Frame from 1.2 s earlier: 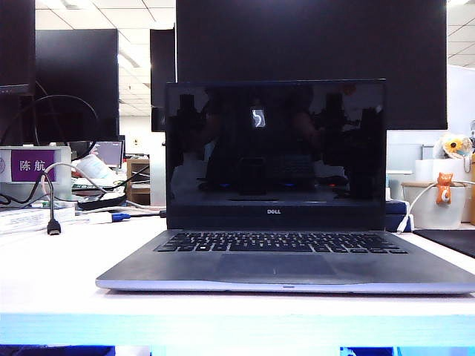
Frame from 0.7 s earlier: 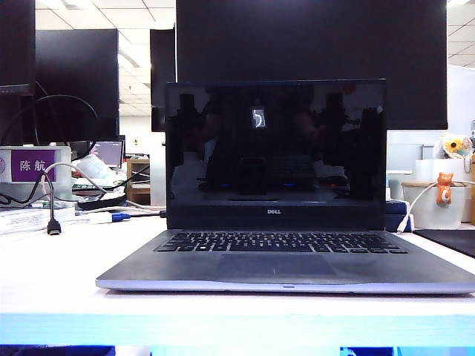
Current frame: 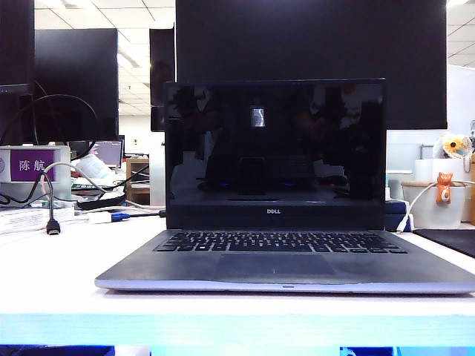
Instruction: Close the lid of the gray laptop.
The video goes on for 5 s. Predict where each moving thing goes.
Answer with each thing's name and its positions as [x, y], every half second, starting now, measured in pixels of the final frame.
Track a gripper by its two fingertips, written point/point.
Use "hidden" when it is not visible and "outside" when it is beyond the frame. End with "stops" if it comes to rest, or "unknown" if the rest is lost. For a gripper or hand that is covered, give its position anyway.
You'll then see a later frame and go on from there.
gray Dell laptop: [280, 193] [280, 193] [280, 193] [280, 193] [280, 193] [280, 193] [280, 192] [281, 190] [282, 189] [283, 197] [285, 214]
robot's left gripper: outside outside outside [76, 8]/[76, 8] [158, 27]/[158, 27] [191, 76]/[191, 76] [198, 92]/[198, 92] [203, 96]/[203, 96] [208, 115]/[208, 115] [227, 124]/[227, 124] [212, 145]/[212, 145]
robot's right gripper: outside outside outside outside [470, 13]/[470, 13] [465, 10]/[465, 10] [464, 9]/[464, 9] [463, 8]/[463, 8] [463, 9]/[463, 9] [465, 12]/[465, 12] [466, 14]/[466, 14]

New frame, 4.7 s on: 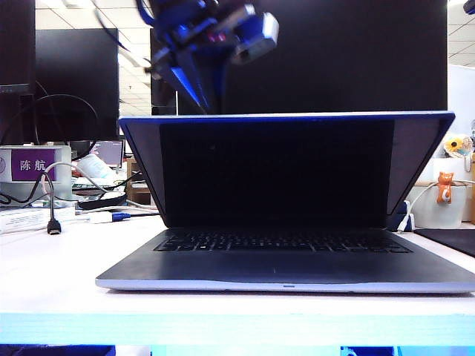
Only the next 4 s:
gray Dell laptop: [284, 203] [285, 224] [285, 237] [285, 255] [285, 260] stops
robot's left gripper: [220, 131]/[220, 131] [204, 181]/[204, 181] [200, 189]/[200, 189] [183, 200]/[183, 200] [121, 29]/[121, 29] outside outside outside outside
robot's right gripper: [466, 14]/[466, 14] [467, 16]/[467, 16] [468, 18]/[468, 18] [468, 19]/[468, 19] outside outside outside outside outside

